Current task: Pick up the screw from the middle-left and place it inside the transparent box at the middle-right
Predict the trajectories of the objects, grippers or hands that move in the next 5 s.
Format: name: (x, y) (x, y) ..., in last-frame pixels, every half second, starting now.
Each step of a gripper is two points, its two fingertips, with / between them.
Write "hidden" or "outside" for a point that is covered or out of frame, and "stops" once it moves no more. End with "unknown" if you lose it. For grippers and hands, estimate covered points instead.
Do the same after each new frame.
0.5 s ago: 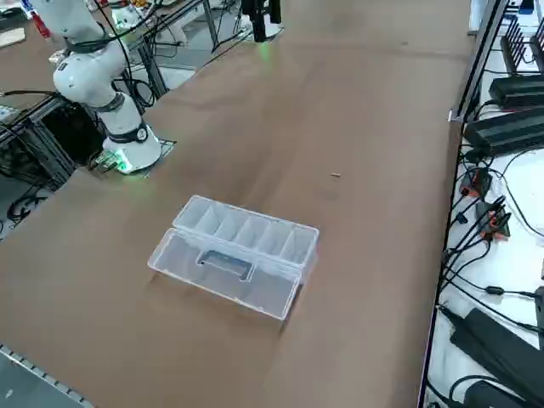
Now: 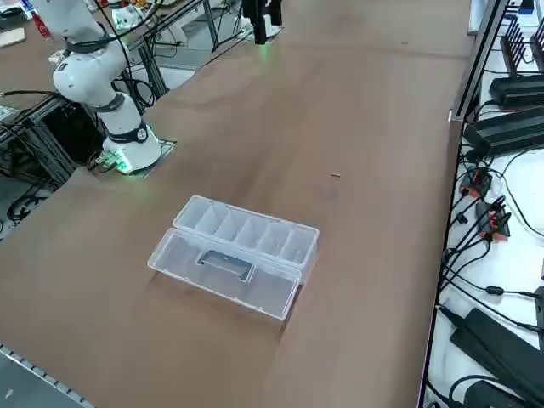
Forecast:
gripper: (261, 43)/(277, 26) (304, 86)/(316, 67) (335, 131)/(342, 112) (336, 157)/(345, 139) (336, 175)/(345, 158) (333, 180)/(340, 166) (334, 184)/(340, 172) stops

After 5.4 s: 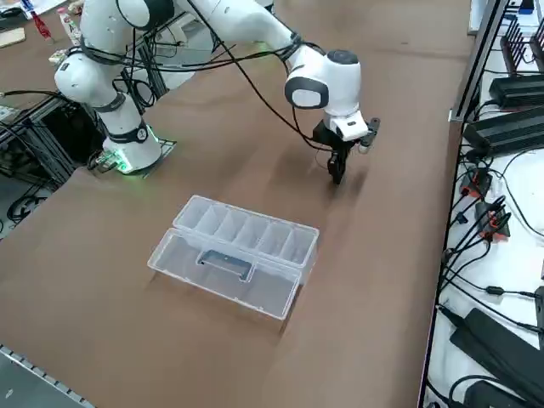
gripper: (337, 182)/(341, 175) (339, 180)/(340, 176) (339, 178)/(340, 177) (340, 178)/(340, 177) (338, 170)/(338, 169) (311, 171)/(312, 170) (273, 202)/(273, 201) (254, 231)/(255, 229) (251, 236)/(252, 229) (251, 242)/(256, 214) (271, 178)/(279, 150)

